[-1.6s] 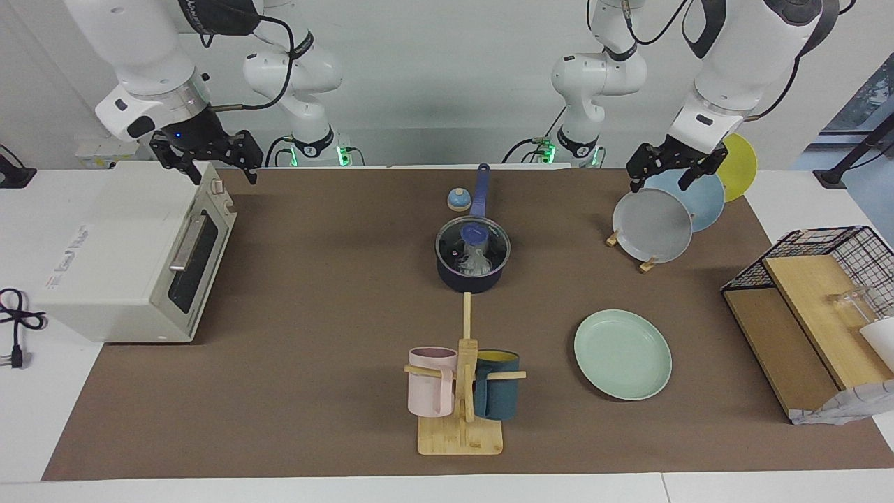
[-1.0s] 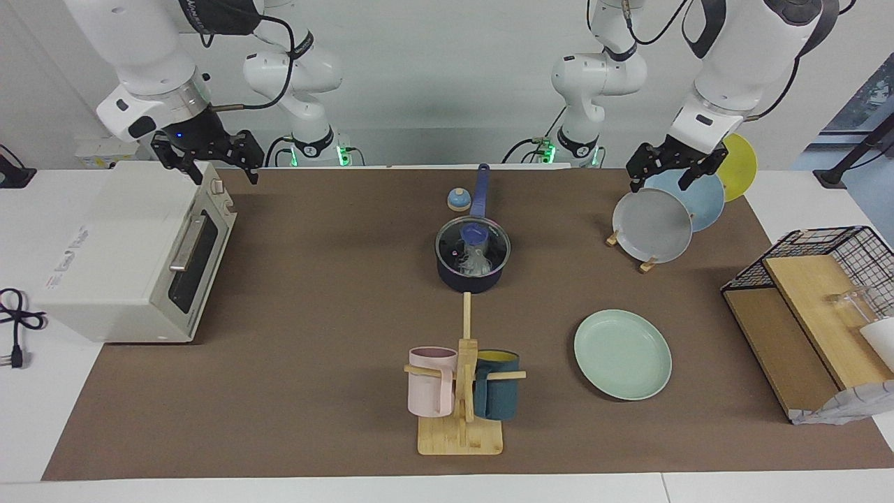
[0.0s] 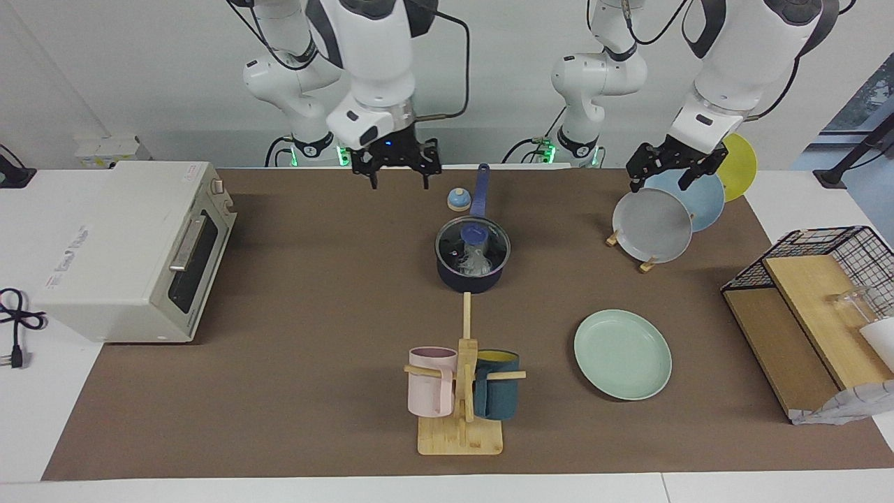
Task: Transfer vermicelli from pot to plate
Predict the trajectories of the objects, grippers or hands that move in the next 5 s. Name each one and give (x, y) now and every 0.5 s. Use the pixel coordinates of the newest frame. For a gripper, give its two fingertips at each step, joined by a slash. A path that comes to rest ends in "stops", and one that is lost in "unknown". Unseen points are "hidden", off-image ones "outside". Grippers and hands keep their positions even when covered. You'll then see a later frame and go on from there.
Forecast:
glass lid with blue knob: (472, 246) (472, 246) (472, 246) (472, 246) (472, 246) (472, 246) (471, 246) (449, 256) (368, 289) (306, 297) (306, 290)
robot's left gripper: (637, 188)/(682, 185) (637, 188)/(682, 185) (637, 188)/(682, 185) (637, 188)/(682, 185) (637, 188)/(682, 185) (637, 188)/(682, 185) (637, 188)/(682, 185) (637, 188)/(682, 185) (595, 187)/(641, 185) (488, 204)/(529, 205) (451, 240)/(487, 241)
robot's right gripper: (375, 186)/(422, 186) (453, 218)/(496, 219) (453, 224)/(492, 225) (452, 227)/(491, 227) (450, 236)/(488, 235) (454, 238)/(489, 237) (460, 240)/(486, 239) (447, 241)/(475, 240) (347, 282)/(377, 278) (287, 290)/(316, 285) (291, 284)/(318, 280)

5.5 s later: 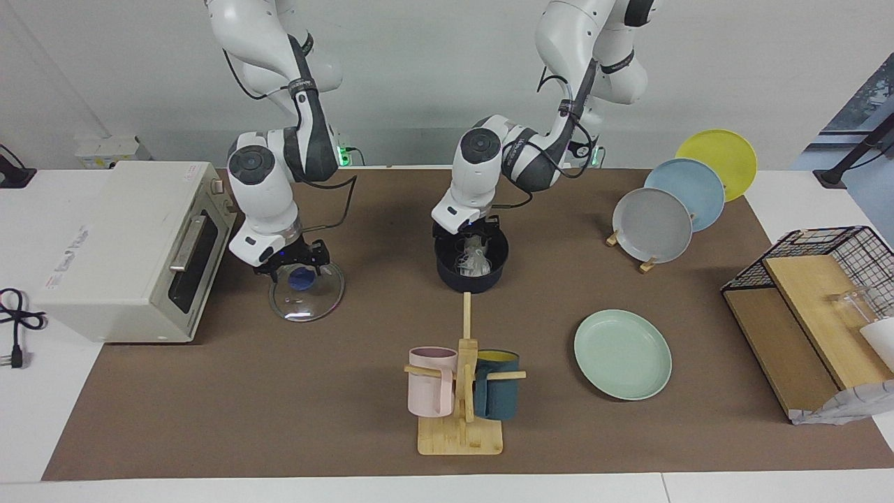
white vermicelli bundle: (475, 258) (475, 258) (475, 260) (494, 257) (568, 264) (623, 319) (623, 353) stops
robot's left gripper: (445, 245)/(481, 245) (447, 249)/(481, 250) (463, 255)/(473, 256) (494, 238)/(499, 238) (585, 234)/(590, 234) (627, 304)/(631, 304) (628, 332)/(633, 332) (623, 334)/(645, 336) (638, 295)/(683, 295) (651, 217)/(699, 216) (647, 184)/(694, 182)
robot's right gripper: (278, 279)/(318, 274) (231, 219)/(281, 216) (200, 184)/(252, 184) (193, 187)/(244, 187) (190, 188)/(241, 188) (186, 187)/(237, 187) (191, 185)/(243, 184) stops

